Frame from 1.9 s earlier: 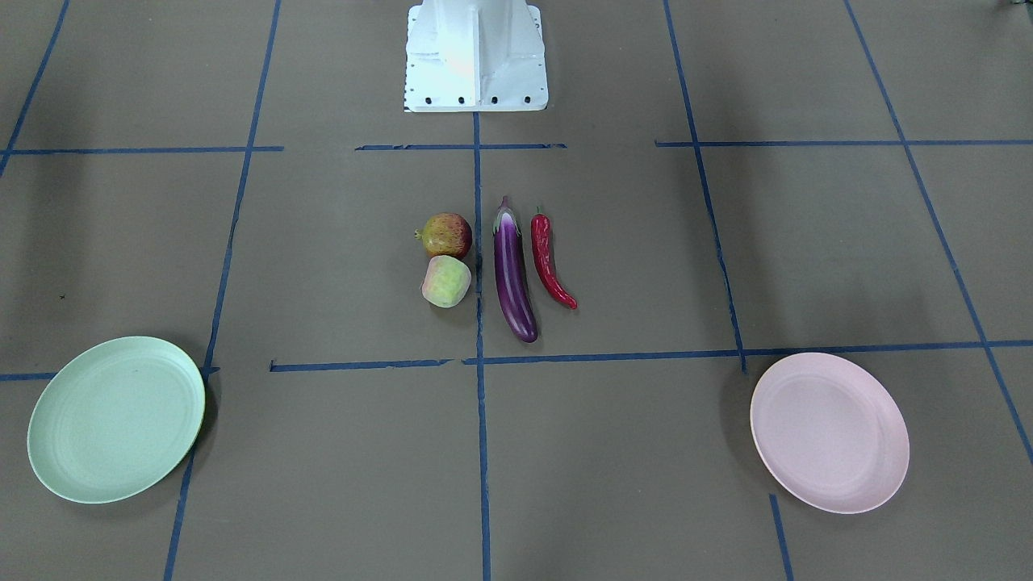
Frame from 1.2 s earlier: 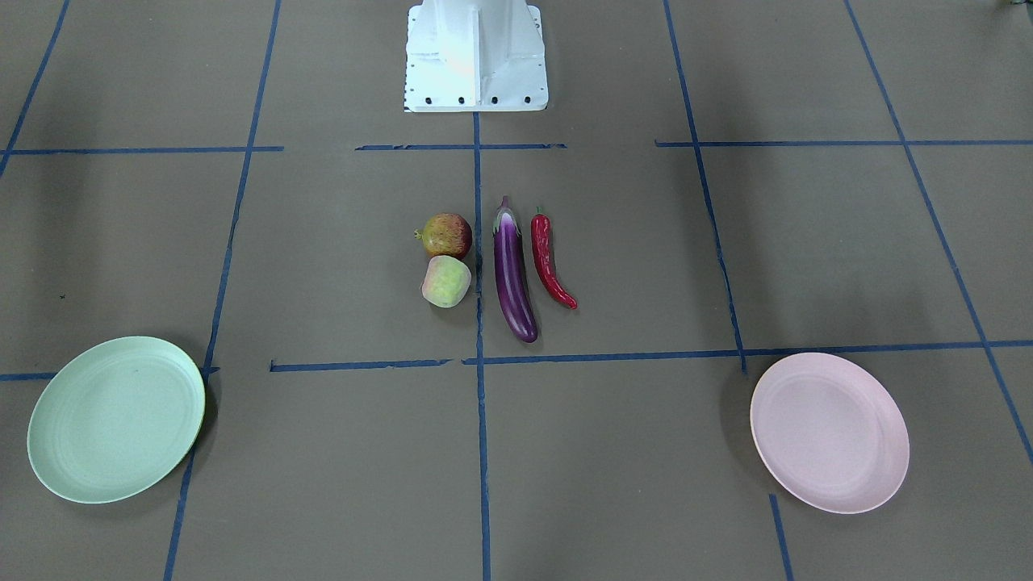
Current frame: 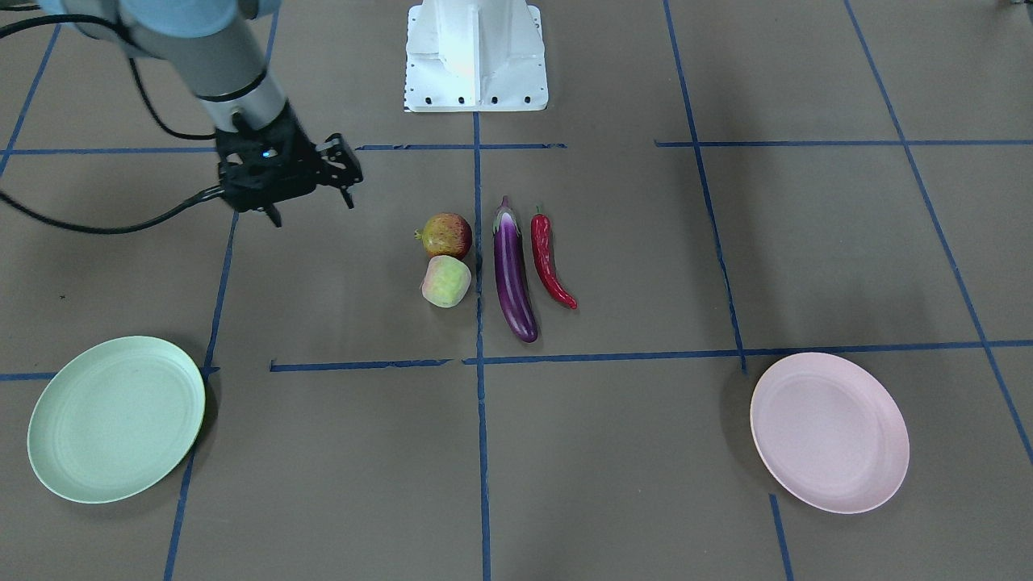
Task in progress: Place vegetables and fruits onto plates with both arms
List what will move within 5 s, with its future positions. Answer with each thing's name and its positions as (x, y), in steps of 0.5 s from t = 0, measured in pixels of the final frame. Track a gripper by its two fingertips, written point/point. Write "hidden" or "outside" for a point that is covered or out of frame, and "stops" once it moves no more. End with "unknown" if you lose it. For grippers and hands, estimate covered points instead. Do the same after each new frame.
red-green pomegranate: (446, 236) (446, 236) (446, 236) (446, 236) (446, 236) (425, 241) (381, 260) (213, 346) (189, 357) (169, 365) (150, 373)
robot's right gripper: (341, 209)/(275, 227) (436, 199)/(375, 208) (472, 217)/(414, 223) (476, 232)/(421, 235) (472, 239)/(421, 241) (480, 224)/(431, 228) (411, 252)/(354, 260) (243, 333)/(182, 354) (122, 375)/(63, 401) (128, 374)/(57, 405) (258, 343)/(191, 370)

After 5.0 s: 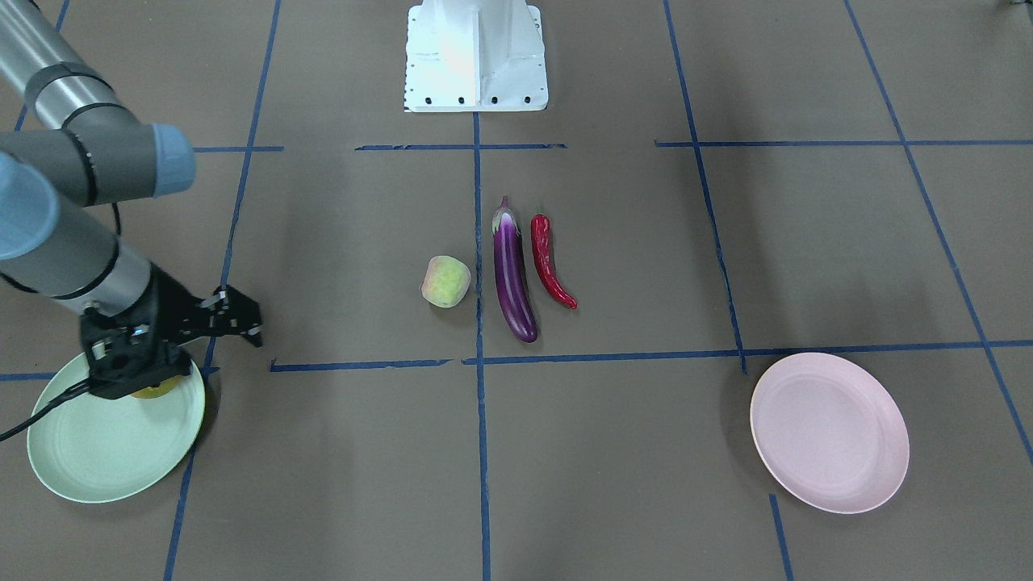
red-green pomegranate: (150, 373) (142, 367) (134, 362) (128, 358) stops
green-pink peach: (447, 281) (447, 281) (447, 281) (447, 281) (447, 281) (435, 295) (399, 320) (228, 397) (189, 405) (154, 411) (147, 411)
robot's right gripper: (248, 346)/(180, 373) (440, 297)/(378, 308) (493, 268)/(433, 266) (485, 269)/(427, 263) (479, 279)/(421, 273) (477, 283)/(428, 279) (437, 312)/(392, 314) (261, 385)/(208, 398) (147, 412)/(96, 432) (102, 416)/(23, 444) outside

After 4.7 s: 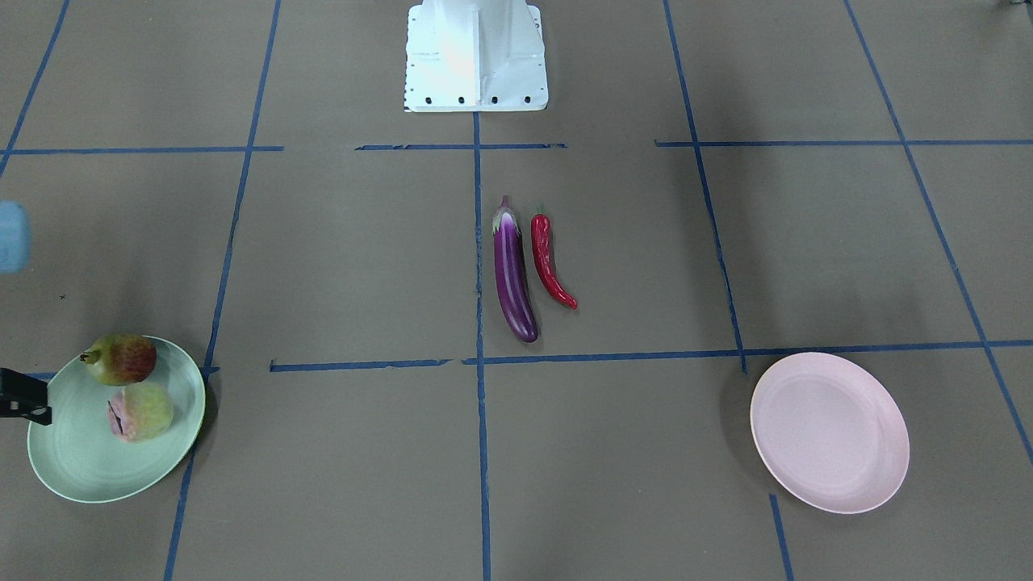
green-pink peach: (140, 413) (151, 409) (160, 406) stops
purple eggplant: (512, 273) (512, 273) (512, 273) (512, 273) (512, 273) (512, 273) (525, 278) (617, 316) (708, 353) (782, 385) (794, 396)
robot's left gripper: outside outside outside/(999, 187) (848, 223)/(788, 210) (633, 221)/(577, 219) (537, 261)/(484, 268) (517, 270)/(482, 275) (557, 288)/(534, 292) (719, 343)/(695, 346) (786, 382)/(766, 384) (823, 405)/(799, 409)
robot's right gripper: (45, 419)/outside outside outside outside stops

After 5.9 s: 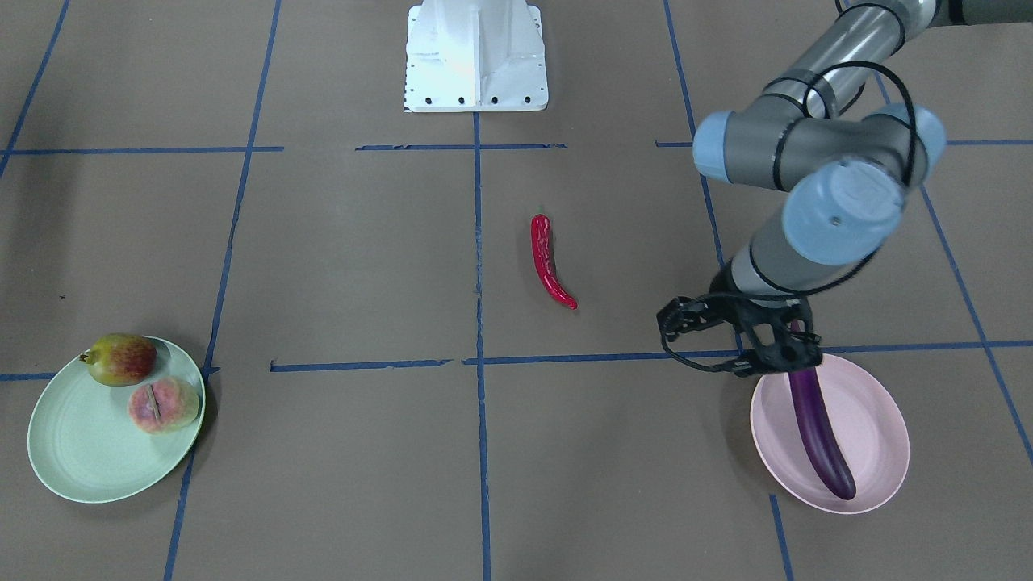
red chili pepper: (549, 261) (549, 261) (549, 261) (559, 268) (573, 277) (588, 286) (666, 329) (766, 383) (857, 432) stops
robot's left gripper: (734, 330)/(673, 337) (629, 272)/(572, 280) (595, 254)/(541, 260) (577, 245)/(524, 251) (556, 245)/(532, 248) (565, 262)/(552, 264) (733, 352)/(719, 357) (850, 411)/(832, 415) (872, 410)/(835, 415) (914, 345)/(846, 345) (999, 216)/(924, 208)

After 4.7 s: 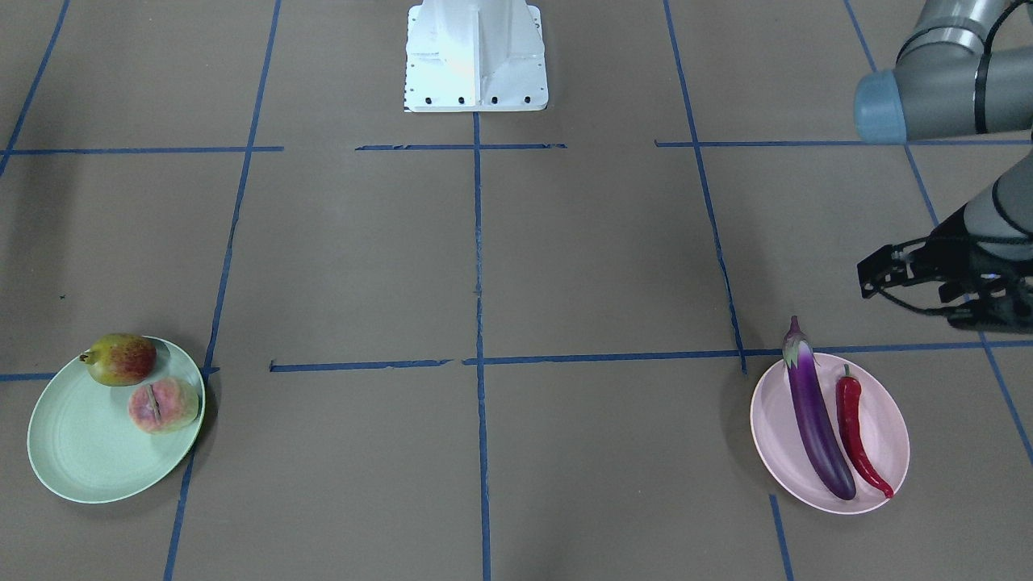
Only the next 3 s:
robot's left gripper: (937, 297)/(866, 293) outside/(967, 182) outside/(1030, 185) outside outside outside outside

